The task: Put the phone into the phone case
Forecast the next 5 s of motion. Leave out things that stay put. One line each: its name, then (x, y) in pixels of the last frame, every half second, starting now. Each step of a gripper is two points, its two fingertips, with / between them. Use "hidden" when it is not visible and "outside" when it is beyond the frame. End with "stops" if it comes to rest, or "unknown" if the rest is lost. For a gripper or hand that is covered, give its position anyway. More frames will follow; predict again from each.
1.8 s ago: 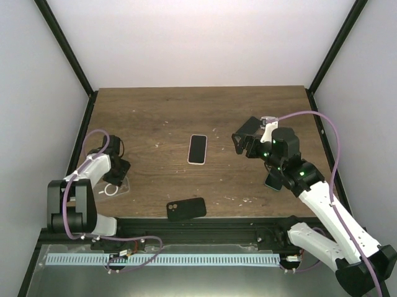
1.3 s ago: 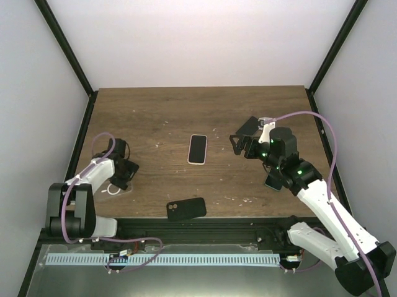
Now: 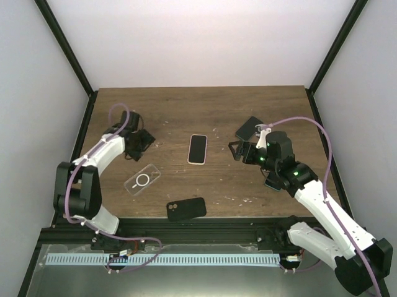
clear phone case with white ring: (142, 179) (142, 179) (144, 182) (149, 181) (154, 179) (157, 178) stops
black phone with teal edge: (277, 176) (277, 176) (277, 176) (277, 176) (277, 176) (277, 176) (277, 176) (275, 174) (272, 171) (248, 171) (225, 171)
robot's left gripper: (142, 153)/(152, 141) (116, 181)/(127, 168) (121, 193)/(131, 181) (137, 197)/(146, 184) (147, 191)/(156, 179) (145, 178)/(160, 164) (152, 174)/(166, 163) (154, 170)/(167, 160) (155, 169)/(168, 160) (157, 164)/(169, 155) (162, 155)/(174, 148)
robot's right gripper: (230, 144)/(247, 147) (230, 147)/(246, 150) (231, 149)/(248, 155) (244, 155)/(265, 165) (263, 158)/(282, 171) (271, 168)/(289, 182) (268, 172)/(286, 184) (266, 168)/(282, 178) (265, 167)/(280, 176) (246, 168)/(261, 173) (219, 176)/(233, 172)

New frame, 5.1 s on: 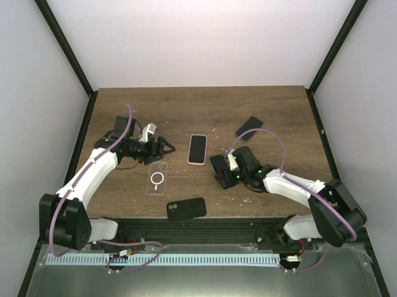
black phone with teal edge: (221, 171) (202, 170) (194, 174) (188, 171) (167, 165) (148, 162) (145, 169) (151, 173) (155, 175) stops
robot's left gripper: (163, 156)/(174, 149) (172, 163)/(181, 157) (184, 168)/(187, 165) (185, 167)/(185, 166) (156, 153)/(157, 152) (138, 163)/(139, 162) (140, 165)/(141, 164) (141, 175)/(143, 172) (141, 184)/(146, 178) (143, 184)/(149, 175) (135, 187)/(145, 174)
robot's right gripper: (216, 177)/(230, 172) (202, 181)/(209, 166) (196, 186)/(199, 167) (197, 185)/(203, 162) (196, 164)/(212, 150) (189, 160)/(206, 154) (187, 164)/(204, 160) stops

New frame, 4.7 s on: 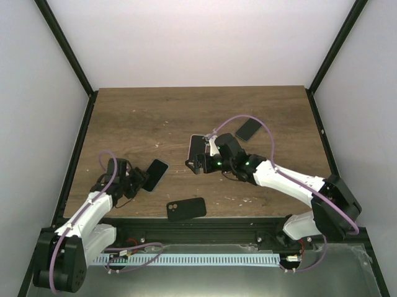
clear phone case with white ring: (154, 176) (152, 177) (152, 177) (159, 177) (166, 176) (166, 176) (165, 176) (164, 176) (165, 177) (171, 177) (170, 177)
black phone with teal edge: (154, 175) (152, 176) (152, 176) (159, 176) (165, 176) (165, 176) (165, 176) (164, 175) (165, 176) (170, 177) (169, 176)
robot's left gripper: (140, 185)/(148, 174) (132, 183)/(143, 170) (136, 181)/(150, 171) (150, 183)/(159, 174) (154, 180)/(162, 172) (152, 179)/(157, 174) (155, 178)/(157, 176) (155, 177)/(157, 175) (156, 177)/(158, 174) (163, 179)/(166, 176) (163, 179)/(165, 177)
robot's right gripper: (186, 163)/(203, 160) (186, 164)/(204, 160) (186, 164)/(204, 161) (186, 164)/(203, 161) (184, 172)/(192, 173) (173, 172)/(179, 172) (169, 175)/(175, 175) (166, 173)/(172, 175) (166, 173)/(172, 175) (173, 172)/(179, 174) (173, 170)/(178, 173)

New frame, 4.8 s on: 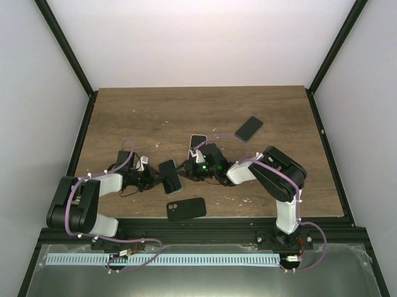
clear phone case with white ring: (171, 177) (169, 177) (170, 177) (173, 177) (172, 169) (172, 165) (172, 165) (172, 165) (172, 163) (172, 161) (174, 153)
black phone with teal edge: (170, 176) (169, 176) (170, 177) (172, 176) (172, 169) (172, 165) (172, 165) (172, 165) (172, 163) (172, 161) (174, 153)
robot's left gripper: (164, 179)/(165, 177) (162, 179)/(164, 177) (164, 180)/(166, 177) (155, 169)/(160, 161) (159, 160)/(161, 154) (160, 155)/(159, 153) (160, 154)/(160, 153) (161, 156)/(161, 153) (161, 154)/(161, 154) (162, 156)/(162, 153) (167, 165)/(166, 161)
robot's right gripper: (174, 171)/(179, 174) (171, 170)/(176, 173) (173, 178)/(175, 179) (175, 176)/(176, 177) (177, 164)/(178, 165) (177, 165)/(177, 165) (177, 165)/(177, 166) (177, 165)/(177, 165) (177, 163)/(177, 164) (177, 161)/(177, 162) (180, 149)/(180, 150)

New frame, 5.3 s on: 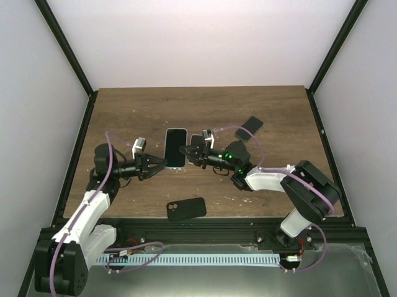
clear phone case with white ring: (176, 148) (177, 150) (175, 159) (174, 163) (175, 162) (175, 160) (179, 157) (182, 155) (177, 152) (172, 151) (171, 153)
black phone with teal edge: (176, 148) (177, 150) (175, 159) (174, 163) (175, 162) (175, 160) (179, 157) (182, 155) (177, 152) (172, 151) (171, 152)
robot's left gripper: (167, 164)/(167, 162) (168, 164)/(168, 164) (167, 163)/(168, 159) (170, 159)/(170, 159) (170, 156)/(170, 155) (170, 157)/(170, 156) (170, 158)/(170, 156) (165, 159)/(170, 152) (140, 149)/(155, 147) (135, 153)/(152, 151) (137, 155)/(153, 153)
robot's right gripper: (181, 148)/(181, 149) (181, 150)/(181, 152) (179, 160)/(179, 161) (178, 163)/(178, 165) (182, 169)/(183, 171) (184, 175)/(184, 175) (185, 174)/(185, 174) (190, 170)/(190, 171) (179, 163)/(180, 163) (174, 163)/(175, 164) (171, 162)/(175, 164)

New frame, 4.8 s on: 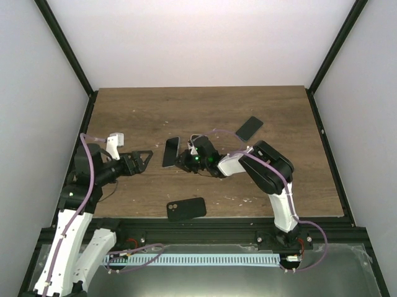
black phone case: (186, 209) (186, 209) (186, 209) (186, 209) (186, 209) (186, 209) (186, 209) (185, 200) (203, 194) (216, 190) (216, 190)
robot's left gripper: (135, 154)/(152, 153) (143, 159)/(158, 156) (148, 163)/(162, 158) (140, 157)/(155, 153) (122, 154)/(141, 150) (120, 155)/(139, 151) (119, 155)/(138, 150) (119, 156)/(139, 152) (127, 158)/(144, 153) (130, 159)/(147, 154) (131, 158)/(148, 154)
robot's right gripper: (172, 162)/(174, 163) (170, 161)/(178, 166) (177, 166)/(186, 166) (186, 186)/(191, 181) (184, 200)/(188, 193) (184, 204)/(187, 196) (185, 203)/(187, 197) (188, 195)/(188, 195) (215, 192)/(215, 192) (224, 190)/(227, 191) (226, 160)/(237, 163)

